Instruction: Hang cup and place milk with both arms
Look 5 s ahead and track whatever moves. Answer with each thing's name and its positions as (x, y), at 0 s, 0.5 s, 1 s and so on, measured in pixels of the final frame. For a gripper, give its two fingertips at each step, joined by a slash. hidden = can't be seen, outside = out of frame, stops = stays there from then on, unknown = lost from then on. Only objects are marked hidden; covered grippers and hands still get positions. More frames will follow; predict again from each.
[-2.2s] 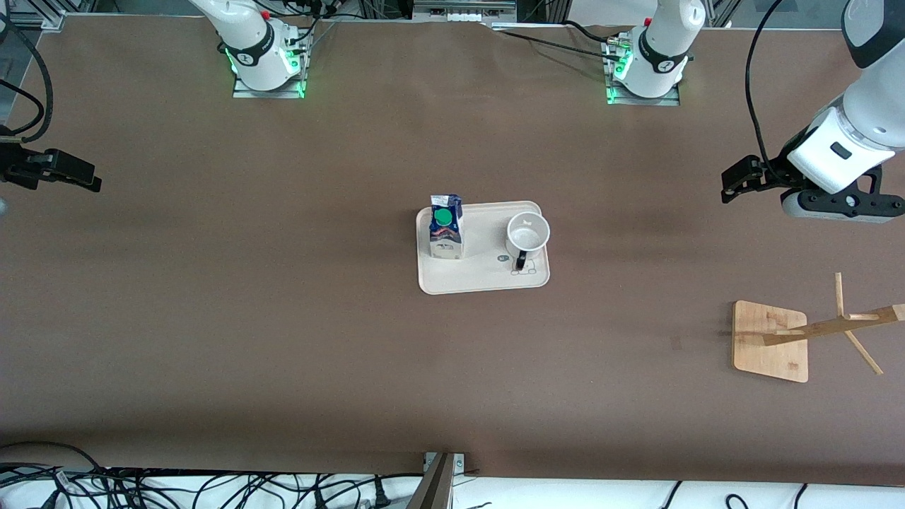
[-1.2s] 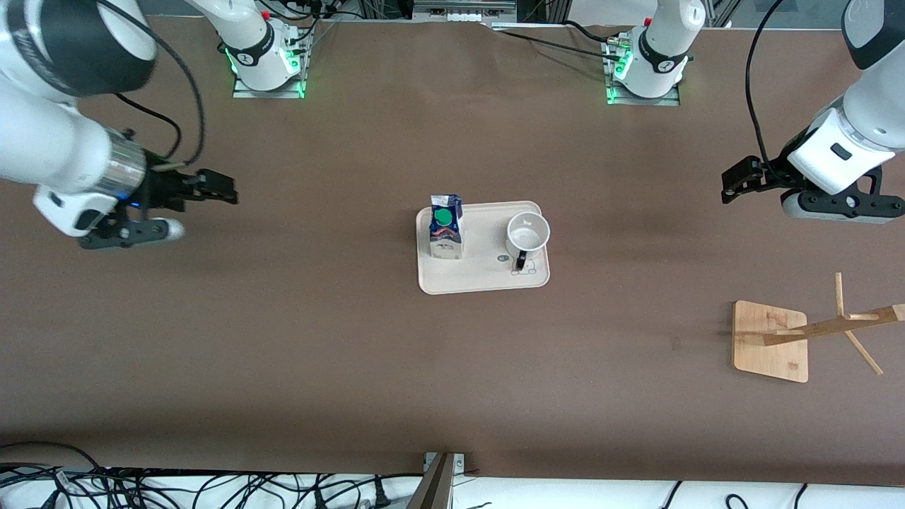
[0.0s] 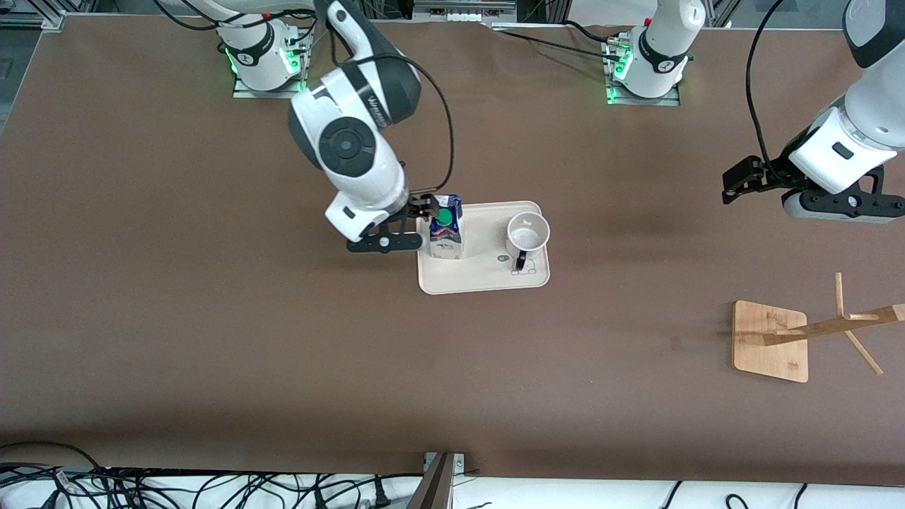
blue and white milk carton: (445, 226) (445, 226) (445, 226) (445, 226) (445, 226) (445, 226) (437, 225) (367, 223) (297, 222) (228, 221) (226, 225)
robot's left gripper: (727, 199)/(781, 203) (727, 199)/(781, 203) (727, 199)/(781, 203) (727, 199)/(781, 203) (727, 199)/(781, 203) (727, 199)/(781, 203) (727, 199)/(781, 203) (729, 200)/(784, 203) (704, 209)/(755, 212) (618, 199)/(668, 203) (538, 197)/(584, 199)
robot's right gripper: (379, 220)/(423, 218) (415, 219)/(459, 219) (422, 224)/(464, 224) (422, 225)/(461, 226) (429, 226)/(456, 226) (434, 224)/(455, 225) (419, 207)/(443, 209) (303, 203)/(329, 203) (193, 208)/(217, 207) (186, 219)/(209, 217) (198, 228)/(219, 226)

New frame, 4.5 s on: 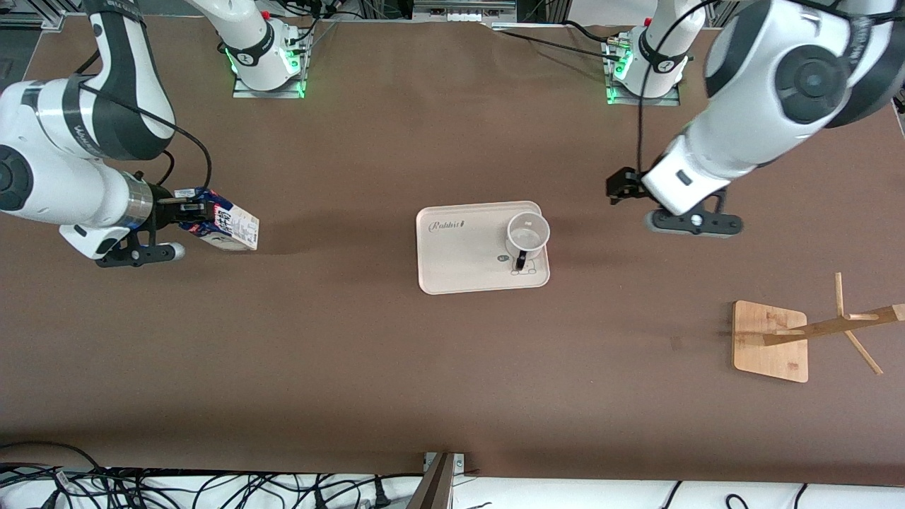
white smiley mug with black handle: (527, 238) (527, 238) (527, 238) (543, 242) (585, 252) (627, 263) (680, 271) (755, 275) (830, 278) (829, 285) (827, 291)
robot's left gripper: (614, 198)/(663, 203) (536, 198)/(582, 200) (501, 218)/(541, 223) (484, 226)/(518, 231) (505, 232)/(511, 234) (538, 242)/(541, 242) (684, 260)/(687, 260) (764, 265)/(768, 265) (806, 263)/(810, 263) (811, 267)/(814, 268) (803, 271)/(806, 272)
robot's right gripper: (187, 219)/(210, 217) (198, 228)/(219, 226) (197, 233)/(218, 231) (179, 234)/(220, 229) (115, 222)/(163, 219) (79, 196)/(131, 193) (32, 169)/(88, 168) (32, 167)/(90, 166) (38, 170)/(97, 168) (36, 158)/(95, 156) (28, 153)/(90, 152)

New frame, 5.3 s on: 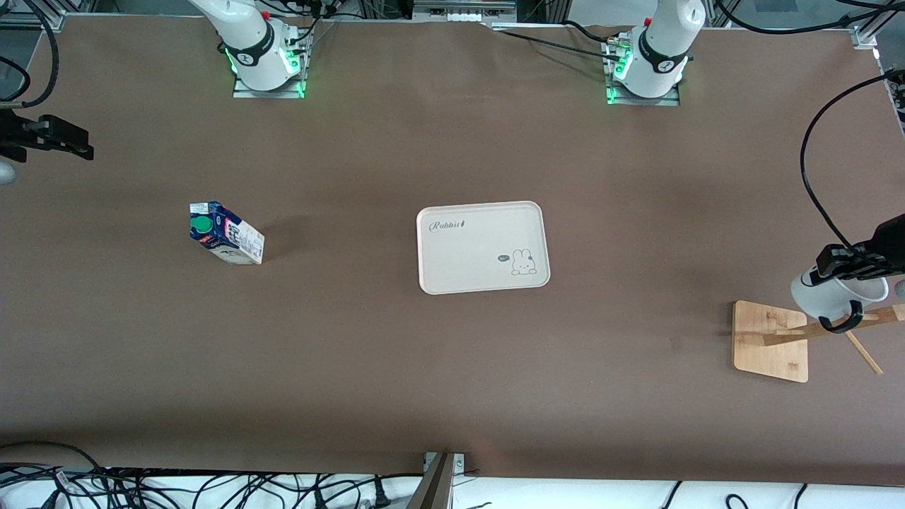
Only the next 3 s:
white smiley mug with black handle: (837, 298) (850, 298) (834, 304) (830, 329) (830, 329) (829, 319) (829, 315)
robot's left gripper: (811, 279)/(814, 279) (825, 281)/(828, 282) (825, 279)/(833, 281) (800, 270)/(841, 281) (766, 209)/(821, 226) (761, 183)/(812, 198) (758, 188)/(809, 197)
robot's right gripper: (27, 156)/(89, 154) (24, 165)/(87, 163) (24, 163)/(87, 162) (31, 165)/(92, 163) (43, 167)/(101, 164) stops

